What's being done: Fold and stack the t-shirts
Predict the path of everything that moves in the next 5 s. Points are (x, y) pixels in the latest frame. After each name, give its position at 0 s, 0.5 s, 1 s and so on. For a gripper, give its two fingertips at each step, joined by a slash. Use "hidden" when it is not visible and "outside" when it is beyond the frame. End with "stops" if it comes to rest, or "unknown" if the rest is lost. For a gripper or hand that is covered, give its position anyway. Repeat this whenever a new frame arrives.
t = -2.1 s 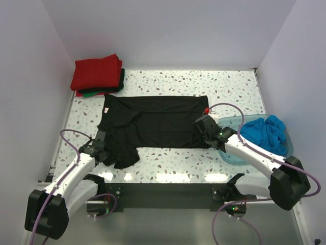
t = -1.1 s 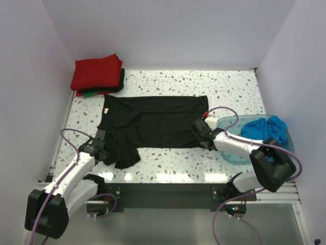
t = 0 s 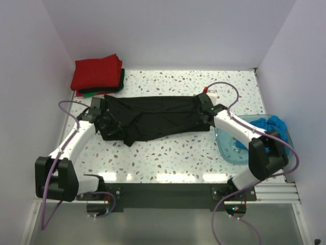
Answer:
black t-shirt: (153, 117) (153, 114) (154, 112) (154, 112) (157, 113) (164, 116) (168, 127) (167, 124) stops
robot's left gripper: (121, 129)/(121, 129) (119, 113)/(119, 113) (119, 104)/(119, 104) (111, 109)/(123, 98) (121, 122)/(133, 113) (135, 104)/(148, 97) (157, 92)/(170, 87) (162, 86)/(173, 79) (164, 84)/(177, 78) (143, 121)/(157, 117) (138, 163)/(150, 159)
robot's right gripper: (203, 121)/(203, 121) (201, 114)/(201, 114) (202, 108)/(202, 108) (194, 106)/(210, 107) (181, 109)/(197, 109) (183, 131)/(199, 131) (152, 173)/(168, 167) (154, 179)/(170, 170) (175, 157)/(193, 153) (184, 165)/(202, 164) (178, 168)/(191, 167)

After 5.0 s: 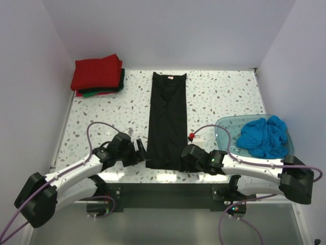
black t-shirt: (168, 122) (168, 122) (168, 123) (169, 120) (169, 111) (169, 108) stops
robot's left gripper: (138, 162)/(150, 159) (151, 164)/(152, 163) (148, 167)/(148, 167) (155, 149)/(155, 149) (157, 121)/(157, 121) (157, 106)/(157, 106) (148, 105)/(161, 102) (138, 113)/(153, 110) (128, 135)/(144, 131) (127, 137)/(143, 133) (133, 139)/(148, 135)
robot's right gripper: (178, 167)/(191, 167) (181, 168)/(186, 168) (182, 174)/(182, 174) (182, 156)/(182, 156) (180, 128)/(180, 128) (179, 113)/(179, 113) (178, 108)/(183, 109) (169, 114)/(184, 115) (156, 117)/(170, 117) (155, 96)/(170, 97) (175, 101)/(191, 102)

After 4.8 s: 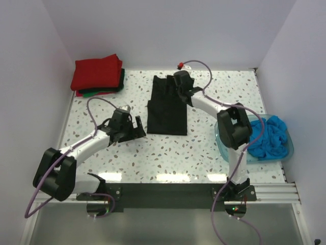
black t-shirt: (169, 107) (169, 107) (169, 107) (171, 120) (174, 126) (176, 121) (175, 116) (174, 113) stops
robot's left gripper: (130, 138)/(145, 134) (143, 132)/(153, 129) (149, 129)/(150, 129) (152, 145)/(152, 145) (159, 142)/(159, 142) (159, 121)/(159, 121) (156, 105)/(156, 105) (156, 100)/(156, 100) (147, 102)/(160, 97) (149, 112)/(163, 108) (157, 112)/(161, 112)
robot's right gripper: (167, 90)/(182, 91) (183, 126)/(196, 128) (183, 131)/(187, 132) (192, 143)/(192, 143) (200, 144)/(200, 144) (198, 121)/(198, 121) (196, 101)/(196, 101) (192, 95)/(192, 95) (184, 90)/(199, 93) (178, 108)/(192, 110) (193, 115)/(208, 119)

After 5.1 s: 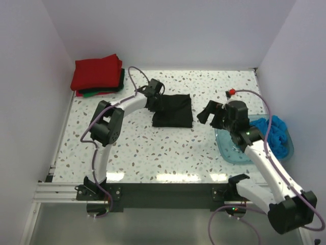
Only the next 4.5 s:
black t-shirt: (173, 111) (157, 106) (133, 84) (121, 61) (106, 58) (103, 65) (100, 68) stops
robot's left gripper: (158, 111)/(160, 111) (144, 101)/(144, 101) (124, 74)/(124, 74) (118, 53)/(118, 54) (97, 49)/(97, 49) (88, 55)/(88, 55) (79, 66)/(87, 67) (66, 62)/(83, 60) (97, 81)/(115, 75) (109, 138)/(126, 132)
robot's right gripper: (198, 116)/(213, 120) (208, 120)/(224, 124) (207, 122)/(224, 126) (207, 124)/(224, 127) (206, 124)/(223, 128) (205, 124)/(222, 128) (204, 122)/(221, 126) (204, 120)/(221, 125) (207, 121)/(224, 125) (206, 135)/(222, 138)

